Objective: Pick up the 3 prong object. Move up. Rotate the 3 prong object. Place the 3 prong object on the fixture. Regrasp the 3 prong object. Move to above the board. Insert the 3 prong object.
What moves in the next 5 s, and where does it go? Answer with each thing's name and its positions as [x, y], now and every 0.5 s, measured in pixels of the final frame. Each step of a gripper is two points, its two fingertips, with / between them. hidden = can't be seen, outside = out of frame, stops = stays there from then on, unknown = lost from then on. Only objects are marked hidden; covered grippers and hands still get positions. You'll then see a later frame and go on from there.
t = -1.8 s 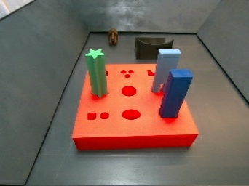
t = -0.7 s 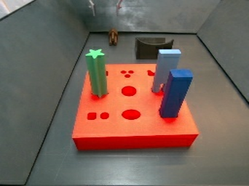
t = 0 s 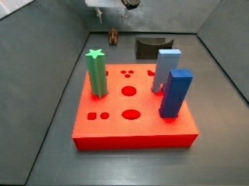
brown three-prong peg: [113, 37] [113, 37] [112, 37] [110, 38] [109, 36] [108, 30] [108, 25] [110, 21] [108, 22] [105, 21] [103, 20]
gripper: [122, 25]/[104, 24] [121, 31]/[103, 30] [121, 36]/[103, 35] [116, 36]/[108, 36] [114, 36]/[106, 36] [113, 32]/[105, 31] [114, 25]/[106, 24] [117, 21]/[107, 21] [117, 22]/[107, 21] [116, 22]/[108, 20] [115, 23]/[109, 20]

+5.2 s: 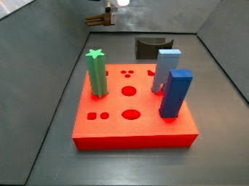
brown three-prong peg: [102, 20] [101, 19] [102, 17] [104, 16] [106, 16] [109, 16] [111, 18] [111, 26] [111, 35] [112, 40] [112, 40]
gripper: [114, 23]/[110, 20] [112, 23]/[111, 19] [111, 23]/[113, 20] [109, 23]/[115, 20] [108, 22]/[116, 20] [107, 22]/[117, 21] [107, 21]/[117, 21] [107, 28]/[116, 28] [107, 40]/[116, 40] [103, 45]/[123, 45] [102, 34]/[123, 34]

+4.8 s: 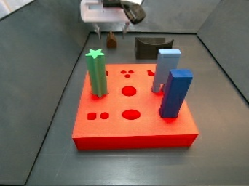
gripper: [102, 40]/[123, 39] [101, 26]/[123, 25] [100, 22]/[122, 20] [102, 25]/[121, 20] [104, 26]/[118, 19] [108, 27]/[115, 19] [112, 27]/[111, 18] [116, 27]/[108, 19] [119, 26]/[105, 19] [121, 25]/[102, 20] [122, 23]/[101, 22]

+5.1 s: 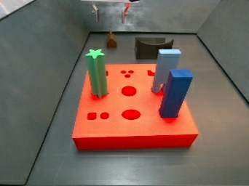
brown three-prong peg: [112, 40] [112, 40] [112, 40] [112, 39] [111, 32] [111, 21] [111, 9] hidden [118, 0] [129, 1] [138, 2]
gripper: [123, 23]/[101, 22] [122, 29]/[100, 28] [122, 40]/[101, 39] [118, 47]/[106, 46] [117, 40]/[108, 40] [117, 30]/[108, 29] [117, 15]/[107, 15] outside [126, 3]/[115, 3] [136, 5]/[125, 6] [146, 7]/[135, 8]

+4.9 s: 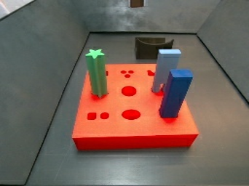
brown three-prong peg: [137, 2] [146, 3] [155, 3] [155, 6] [154, 25] [154, 36] [154, 41] stops
gripper: [143, 7]/[132, 7] [155, 5]/[143, 6] [164, 5]/[152, 6] [165, 5]/[153, 6] [162, 24]/[151, 24] [162, 37]/[151, 37] [166, 40]/[146, 39] [172, 27]/[147, 26] [176, 7]/[149, 7] [180, 2]/outside [178, 2]/outside

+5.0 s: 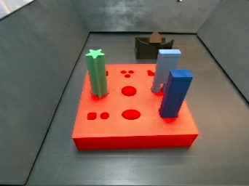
brown three-prong peg: [154, 41] [154, 41] [154, 41] [154, 41] [154, 41] [154, 41] [154, 41] hidden hidden [154, 26] [155, 15]
gripper: [178, 2]/outside [177, 2]/outside outside outside outside [170, 6]/[143, 5] [166, 25]/[142, 25] [164, 39]/[141, 40] [165, 41]/[142, 42] [159, 36]/[149, 36] [159, 18]/[149, 17]

